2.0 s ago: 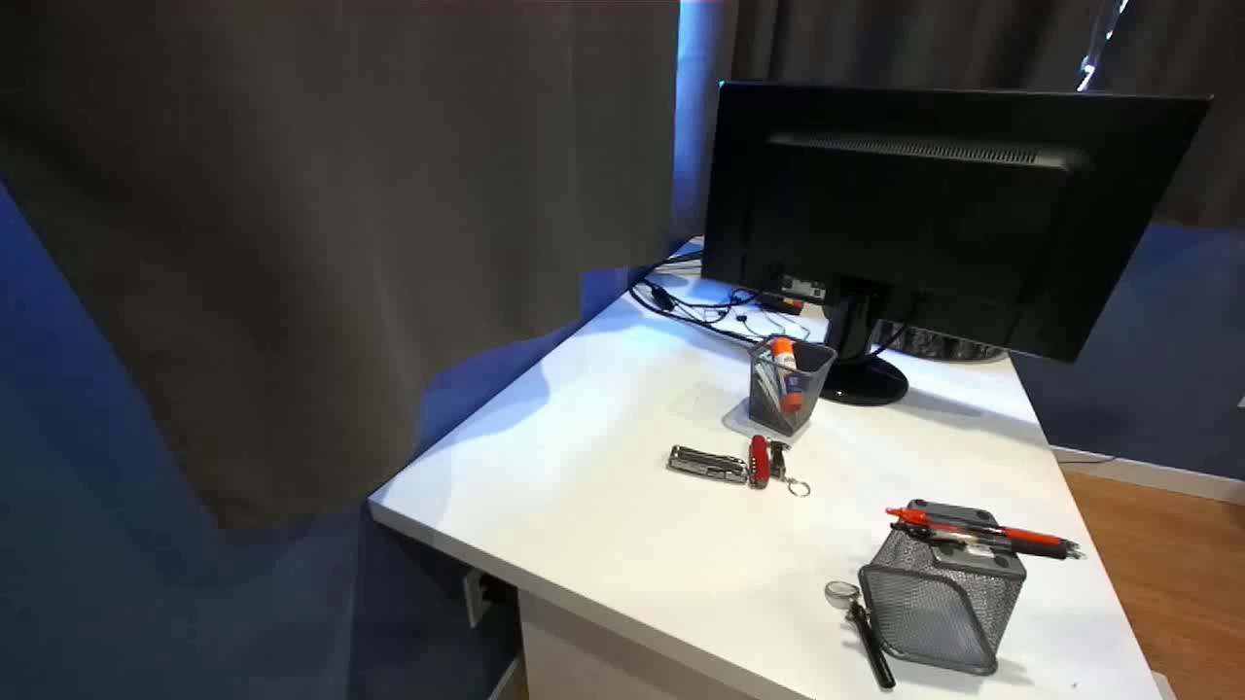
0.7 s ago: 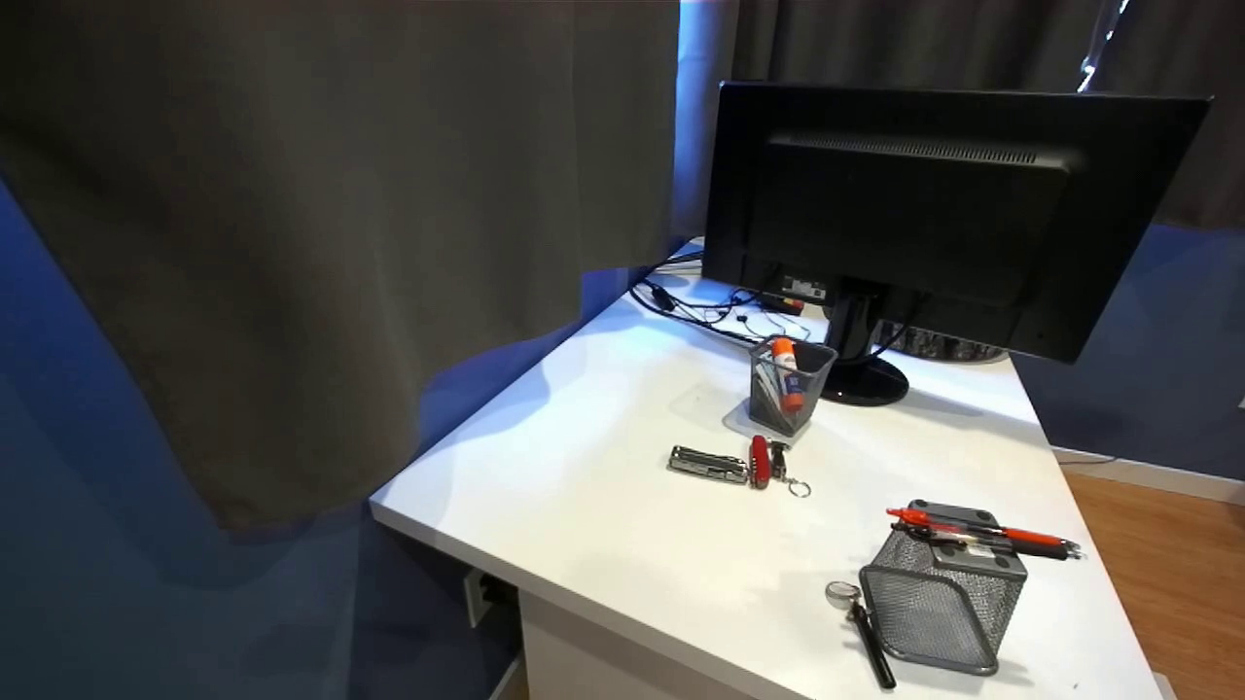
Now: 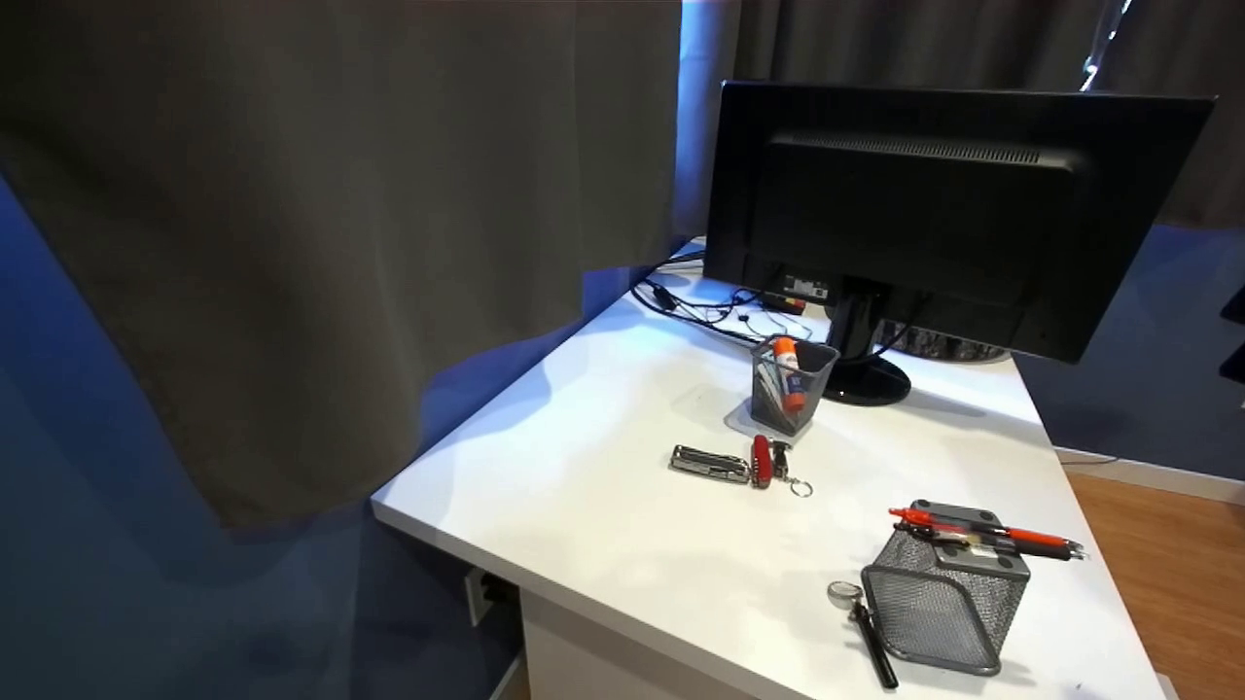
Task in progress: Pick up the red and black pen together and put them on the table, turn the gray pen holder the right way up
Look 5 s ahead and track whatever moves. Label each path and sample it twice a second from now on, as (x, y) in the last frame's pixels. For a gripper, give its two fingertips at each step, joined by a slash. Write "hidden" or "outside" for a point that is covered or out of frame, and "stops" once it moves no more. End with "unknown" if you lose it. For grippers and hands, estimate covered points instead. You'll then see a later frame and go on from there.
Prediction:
gripper: (1241, 320)/(1240, 376) (1233, 324)/outside (1153, 388)/(1239, 474) (1063, 440)/(1157, 529) (1010, 461)/(1095, 549) (987, 465)/(1068, 553) (972, 474)/(1039, 550) (956, 483)/(1008, 549) (954, 501)/(994, 553) (959, 521)/(978, 546) (961, 525)/(971, 538)

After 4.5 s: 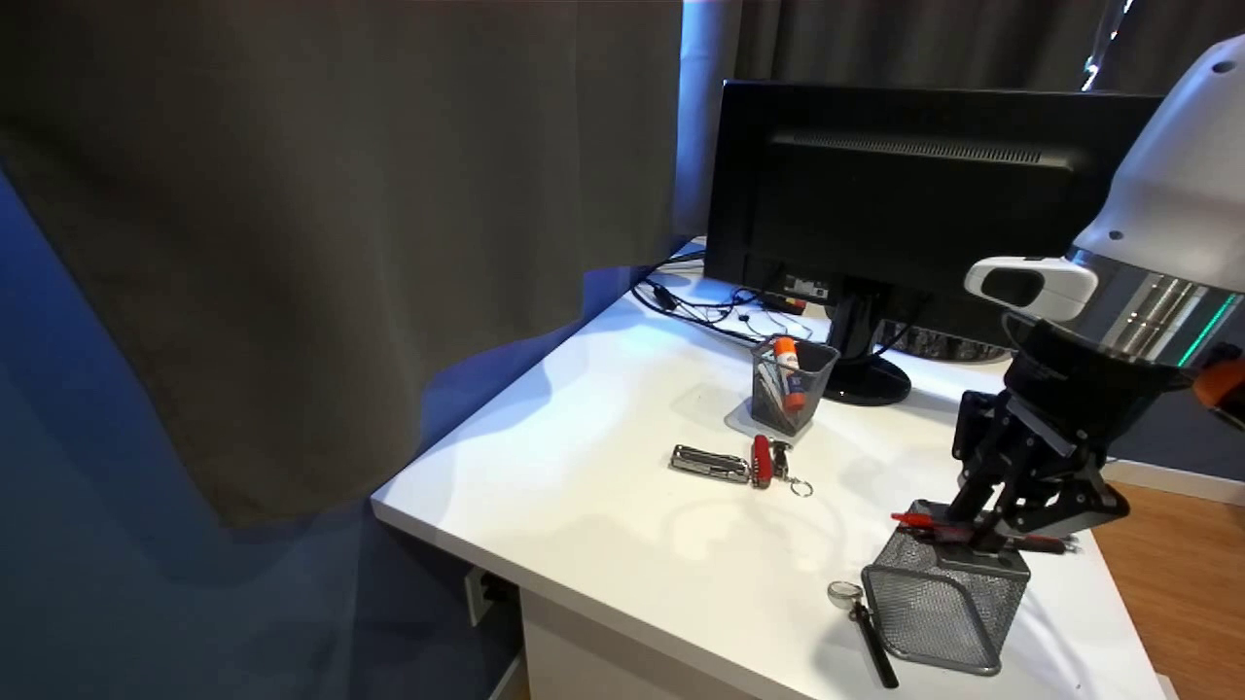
red pen: (982, 531) (981, 529) (981, 527) (975, 472) (972, 423) (976, 411) (984, 407) (998, 408) (971, 451) (958, 466) (958, 469)
black pen: (986, 539) (986, 529) (986, 519) (983, 464) (981, 417) (984, 405) (991, 401) (1004, 402) (977, 445) (964, 458) (954, 471)
gripper: (958, 519)/(980, 548) (961, 525)/(971, 538) (960, 522)/(970, 536) (947, 495)/(956, 507) (955, 399)/(961, 409) (954, 405)/(961, 415) (963, 403)/(968, 413) (986, 400)/(988, 408) (958, 449)/(958, 455) (944, 459)/(942, 465) (949, 448)/(941, 464)

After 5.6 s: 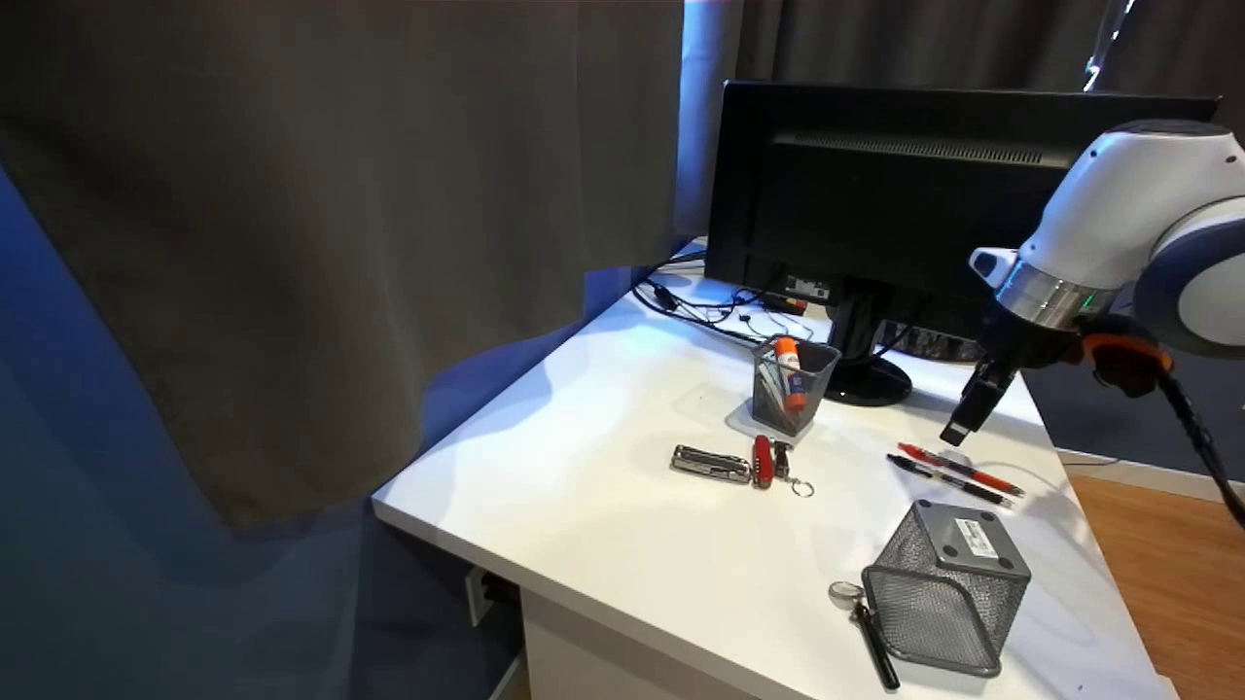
gripper: (968, 405)/(949, 440) (990, 430)/(967, 461) (993, 433)/(968, 462) (984, 456)/(938, 466) (970, 487)/(908, 485) (971, 499)/(904, 495) (989, 514)/(916, 506) (983, 516)/(903, 501) (990, 529)/(904, 513) (984, 537)/(900, 521) (975, 541)/(902, 526)

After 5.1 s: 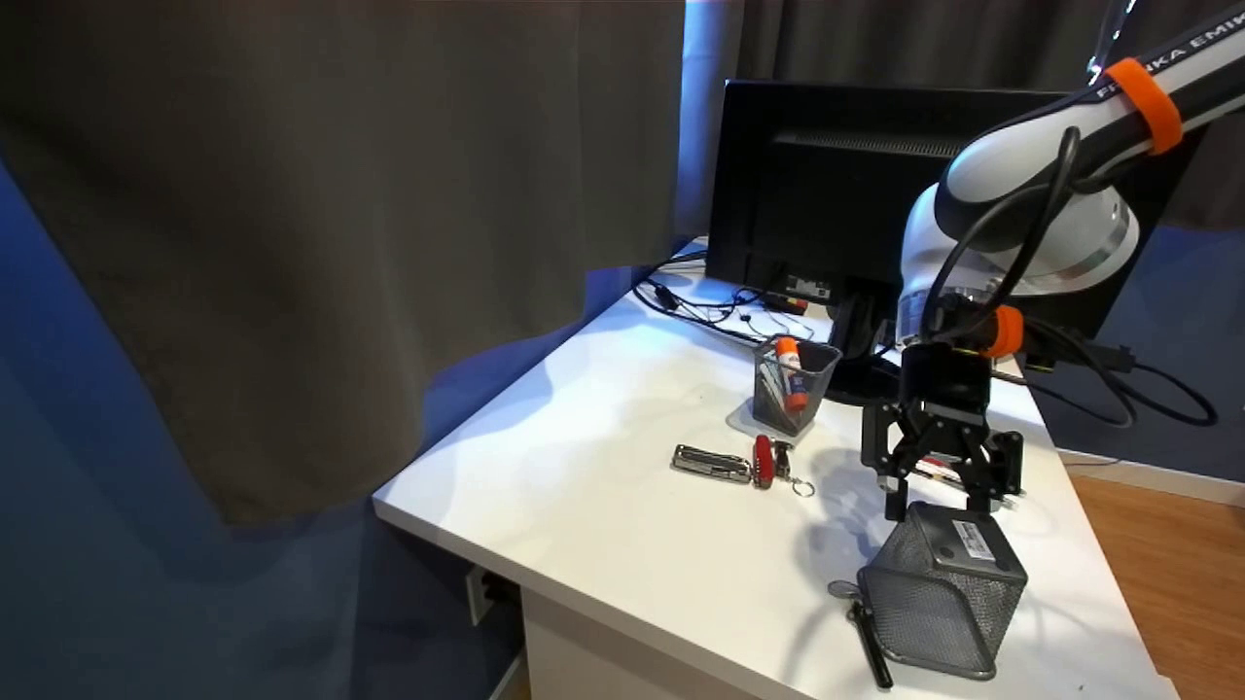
empty gray mesh pen holder: (943, 589) (922, 560) (922, 550) (971, 539) (979, 529) (982, 519) (983, 516) (984, 512) (985, 510) (988, 517) (991, 524)
gripper: (975, 540)/(901, 525) (961, 515)/(887, 498) (971, 505)/(891, 487) (1022, 494)/(934, 479) (1030, 485)/(940, 471) (1028, 472)/(940, 458) (1026, 464)/(939, 449) (1028, 462)/(941, 448) (1027, 469)/(939, 455) (1028, 487)/(939, 474) (1025, 509)/(935, 495)

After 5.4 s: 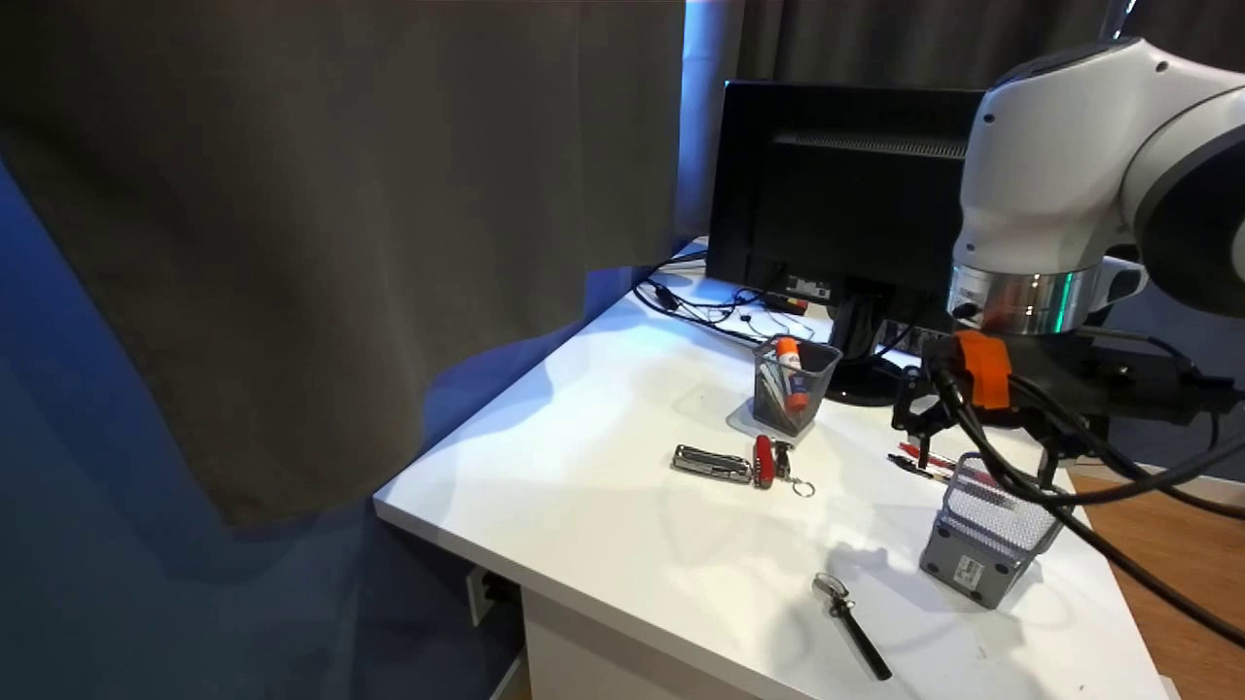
gripper: (1034, 481)/(924, 462) (1045, 445)/(938, 429) (1071, 440)/(964, 417) (1142, 442)/(1028, 418) (1172, 484)/(1049, 454) (1158, 512)/(1038, 473) (1131, 526)/(1020, 483) (1125, 552)/(1016, 506) (1089, 558)/(1033, 531) (1066, 542)/(1056, 537) (1074, 527)/(1063, 523)

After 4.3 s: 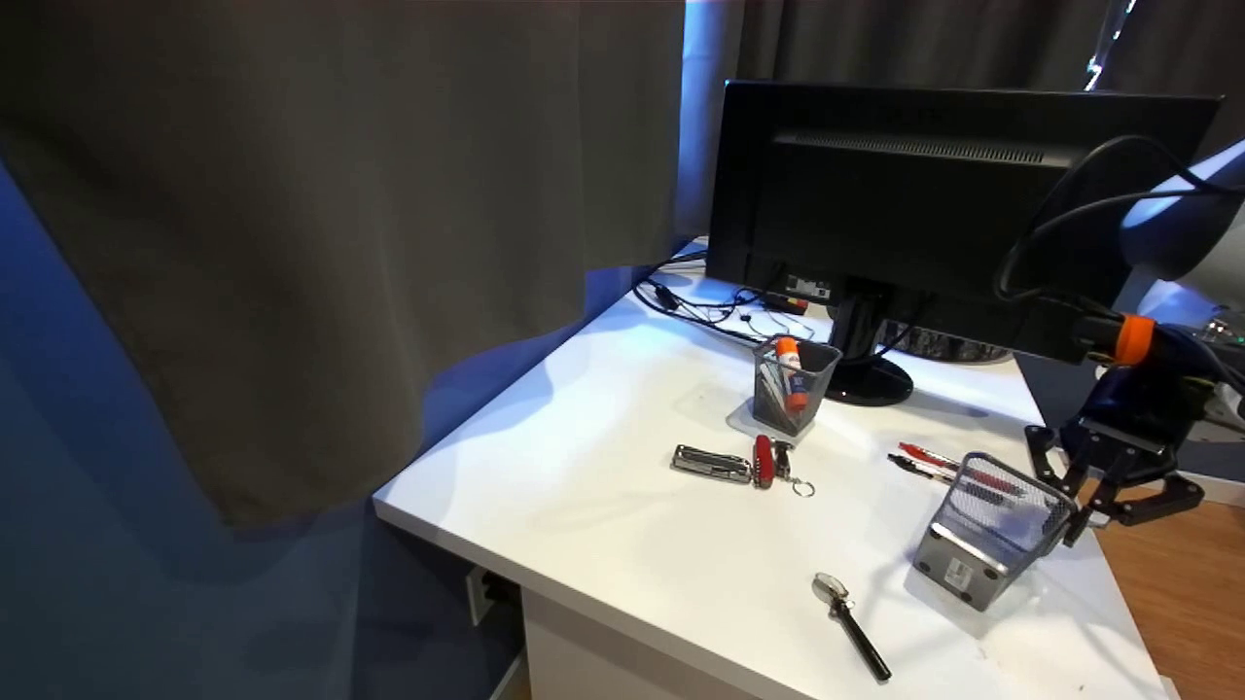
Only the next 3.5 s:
empty gray mesh pen holder: (992, 531) (998, 539) (1002, 511) (977, 505) (976, 510) (996, 528) stops
gripper: (1069, 547)/(1053, 539) (1069, 536)/(1059, 531) (1070, 499)/(1059, 495) (1033, 483)/(1024, 480) (1036, 492)/(1026, 489) (1064, 472)/(1010, 455) (1127, 411)/(1021, 381) (1201, 341)/(1079, 318)

